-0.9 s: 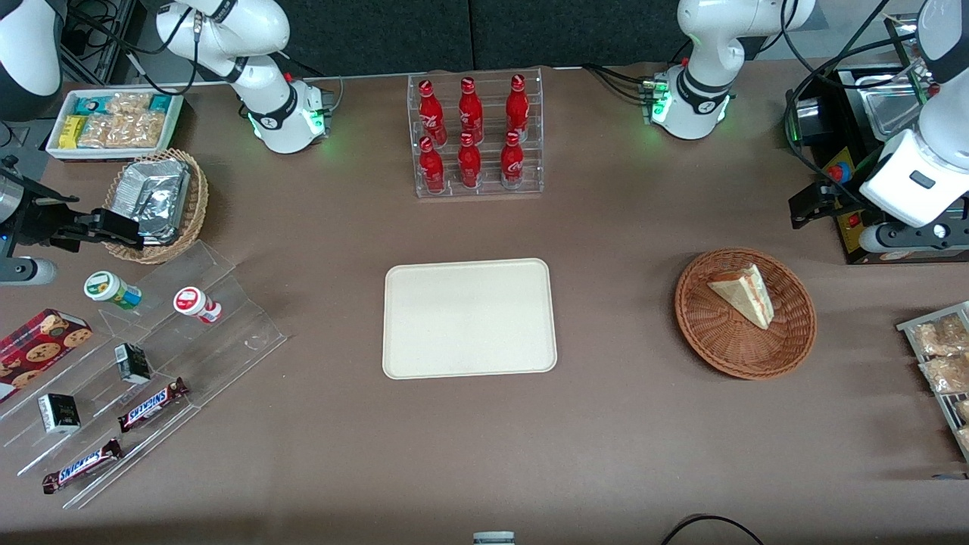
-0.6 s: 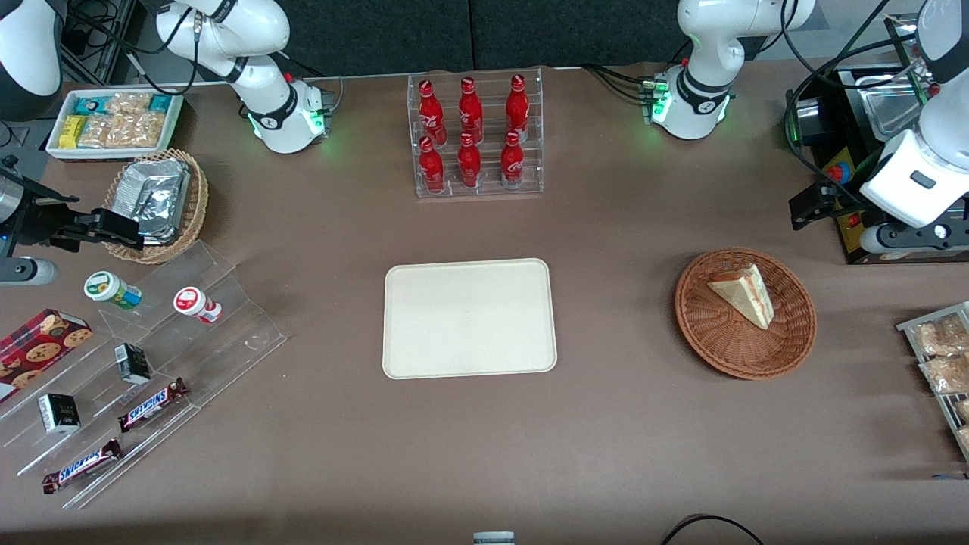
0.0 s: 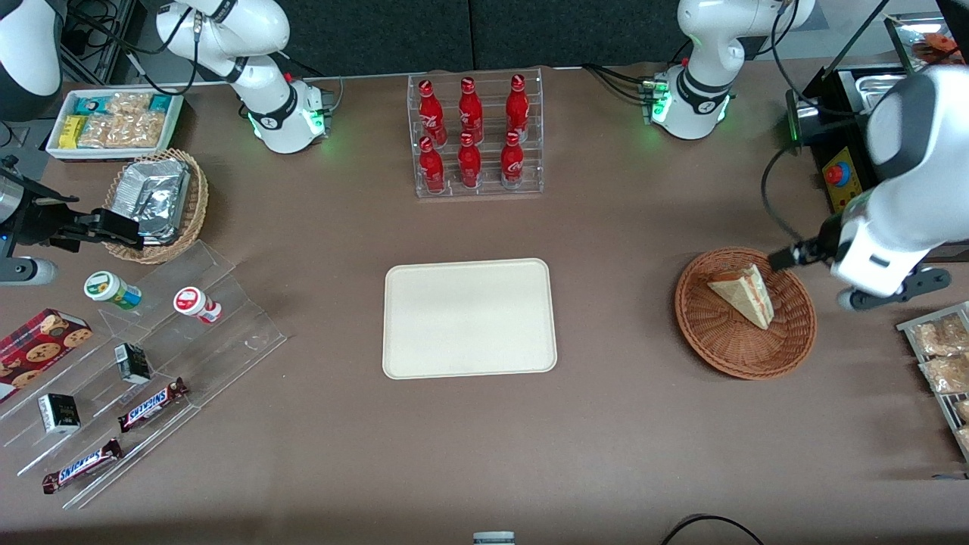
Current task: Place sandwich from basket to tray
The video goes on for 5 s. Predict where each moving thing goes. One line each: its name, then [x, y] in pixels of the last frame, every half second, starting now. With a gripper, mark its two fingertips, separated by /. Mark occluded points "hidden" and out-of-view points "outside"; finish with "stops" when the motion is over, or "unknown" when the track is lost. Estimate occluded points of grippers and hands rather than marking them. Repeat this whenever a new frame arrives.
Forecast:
triangular sandwich: [745, 294] [745, 294] [745, 294] [745, 295] [745, 295] [748, 292] [669, 277] hidden hidden hidden hidden
gripper: [775, 265]/[826, 249] [759, 293]/[794, 265] [755, 295]/[781, 264] [742, 306]/[766, 276] [737, 304]/[750, 287] [746, 297]/[755, 286] [670, 283]/[677, 276] [539, 254]/[548, 250] [496, 250]/[505, 249] [488, 275]/[496, 275] [490, 300]/[498, 300]

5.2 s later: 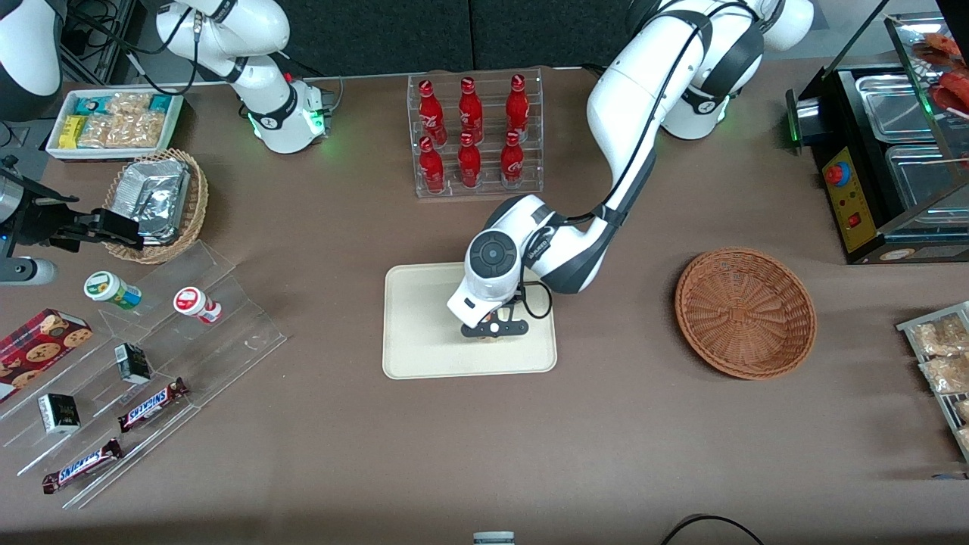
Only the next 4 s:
gripper: [490, 306]/[498, 305] [496, 319]/[504, 318] [485, 319]/[512, 317] [518, 302]/[564, 294] [608, 253]/[658, 247] [726, 237]/[776, 237] [806, 192]/[864, 191] [802, 173]/[867, 175] [805, 171]/[869, 171]

